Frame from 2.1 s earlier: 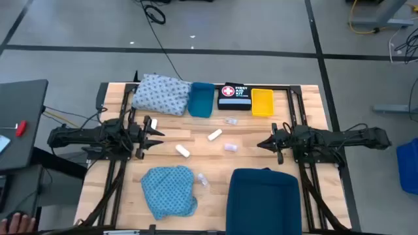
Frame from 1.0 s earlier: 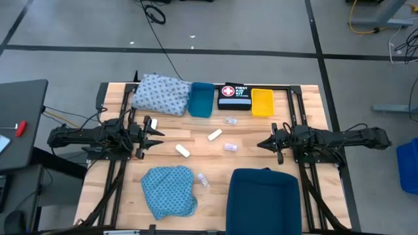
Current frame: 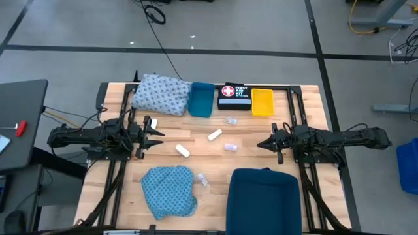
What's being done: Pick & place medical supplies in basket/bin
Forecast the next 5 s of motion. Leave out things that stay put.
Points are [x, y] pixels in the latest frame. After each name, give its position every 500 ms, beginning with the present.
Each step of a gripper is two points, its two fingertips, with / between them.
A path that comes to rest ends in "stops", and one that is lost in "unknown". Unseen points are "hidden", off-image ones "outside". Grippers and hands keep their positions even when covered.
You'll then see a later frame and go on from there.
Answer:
robot's left gripper: [165, 135]/[164, 142] [160, 125]/[160, 132] [160, 120]/[162, 127] [161, 120]/[161, 126] [162, 120]/[162, 126] [165, 120]/[166, 129] [165, 117]/[168, 129] stops
robot's right gripper: [257, 145]/[257, 145] [257, 145]/[257, 145] [257, 145]/[257, 145] [257, 145]/[257, 145] [257, 136]/[257, 136] [257, 134]/[257, 134] [253, 133]/[255, 125] [237, 131]/[240, 120] [230, 125]/[232, 115] [230, 125]/[233, 115] [228, 135]/[229, 124]

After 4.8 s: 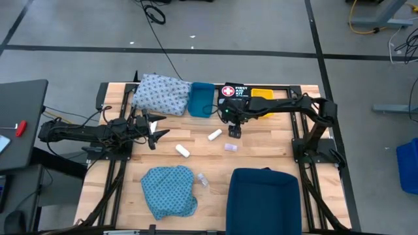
lavender wrapped bandage roll: [231, 148] hidden hidden [231, 148] hidden hidden hidden hidden hidden hidden [201, 112]
robot's right gripper: [230, 128]/[232, 118] [227, 147]/[228, 136] [231, 150]/[232, 139] [231, 151]/[231, 142] [230, 148]/[230, 147] [230, 151]/[229, 146] [232, 156]/[230, 148] [232, 153]/[230, 148] [231, 139]/[230, 134] [225, 125]/[225, 119] [204, 117]/[204, 111]

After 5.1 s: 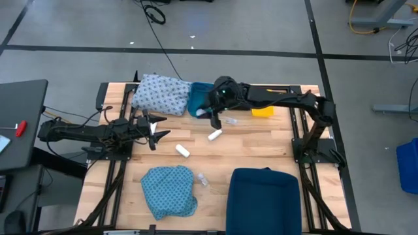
lavender wrapped bandage roll: [201, 112] [186, 116] [187, 108] [204, 101] [235, 95] [255, 93] hidden hidden hidden hidden hidden
robot's left gripper: [167, 119]/[171, 131] [169, 121]/[172, 132] [169, 120]/[172, 132] [169, 120]/[172, 132] [169, 119]/[172, 132] [169, 119]/[172, 131] [169, 119]/[172, 131] [169, 119]/[172, 131] [169, 119]/[172, 131] [172, 120]/[175, 132] [182, 123]/[185, 135]
robot's right gripper: [198, 117]/[197, 111] [184, 119]/[183, 114] [175, 103]/[176, 96] [200, 101]/[202, 96] [236, 94]/[240, 90] [252, 93]/[257, 91] [259, 99]/[264, 97] [259, 103]/[265, 100] [257, 103]/[264, 100] [242, 109]/[247, 104] [236, 115]/[240, 108]

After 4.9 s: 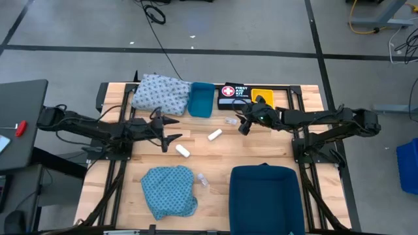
clear wrapped gauze roll: [231, 121] [231, 121] hidden hidden hidden hidden hidden hidden [210, 138] [207, 137] [212, 132]
robot's right gripper: [236, 115]/[240, 108] [231, 120]/[234, 112] [232, 122]/[234, 115] [229, 121]/[231, 113] [230, 125]/[233, 115] [230, 126]/[232, 117] [229, 130]/[230, 125] [223, 134]/[224, 130] [209, 141]/[209, 137] [203, 142]/[203, 137] [206, 135]/[206, 130]

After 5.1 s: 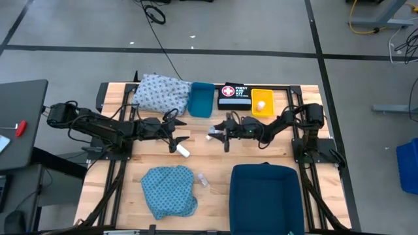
clear wrapped gauze roll: [213, 131] [233, 113] [250, 100] [257, 100] [257, 101] hidden hidden hidden hidden hidden hidden
robot's left gripper: [187, 124]/[190, 137] [187, 124]/[190, 137] [187, 124]/[190, 137] [187, 124]/[190, 137] [187, 124]/[190, 137] [187, 124]/[190, 137] [187, 124]/[190, 137] [189, 126]/[191, 139] [200, 137]/[197, 150] [199, 157]/[193, 170] [207, 163]/[199, 175]
robot's right gripper: [209, 133]/[209, 129] [226, 115]/[229, 111] [249, 99]/[254, 97] [254, 101]/[259, 100] [254, 103]/[258, 102] [251, 103]/[261, 101] [249, 102]/[257, 100] [238, 106]/[245, 101] [232, 111]/[238, 105] [233, 112]/[239, 105] [235, 109]/[242, 103]

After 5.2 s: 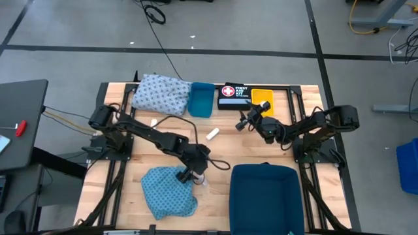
clear wrapped gauze roll: [202, 180] [202, 180] [202, 180] hidden hidden [226, 153] [230, 140] [234, 130] [236, 121] [240, 115] [248, 115]
robot's left gripper: [207, 168]/[198, 179] [206, 174]/[196, 184] [209, 176]/[200, 186] [209, 176]/[204, 182] [212, 165]/[209, 170] [232, 150]/[229, 156] [237, 131]/[234, 138] [239, 128]/[236, 135] [241, 116]/[238, 123] [241, 111]/[240, 118] [252, 112]/[249, 119]
robot's right gripper: [238, 107]/[245, 101] [239, 124]/[242, 115] [249, 138]/[249, 128] [249, 140]/[250, 130] [249, 140]/[250, 130] [249, 139]/[250, 130] [251, 137]/[252, 128] [258, 131]/[259, 123] [261, 120]/[264, 113] [258, 118]/[262, 108] [247, 117]/[251, 107]

